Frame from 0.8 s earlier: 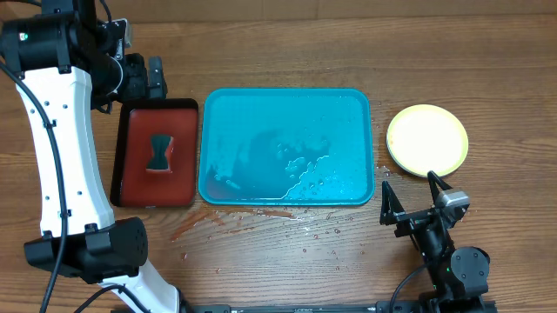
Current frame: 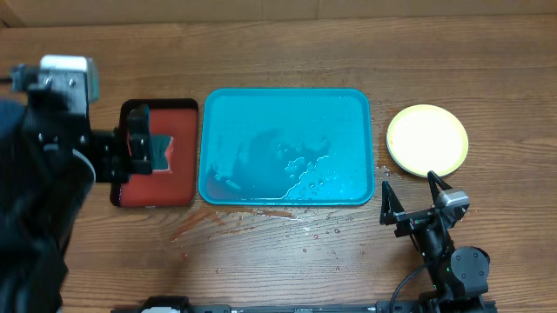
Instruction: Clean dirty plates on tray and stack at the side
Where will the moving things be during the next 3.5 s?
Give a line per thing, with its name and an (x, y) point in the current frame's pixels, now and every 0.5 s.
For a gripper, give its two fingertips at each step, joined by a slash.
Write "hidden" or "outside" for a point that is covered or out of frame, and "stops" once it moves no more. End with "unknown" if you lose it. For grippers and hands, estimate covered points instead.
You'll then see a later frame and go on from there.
robot's left gripper: (79, 105)/(156, 109) (133, 143)/(193, 152) (152, 170)/(204, 178) (153, 181)/(201, 186) stops

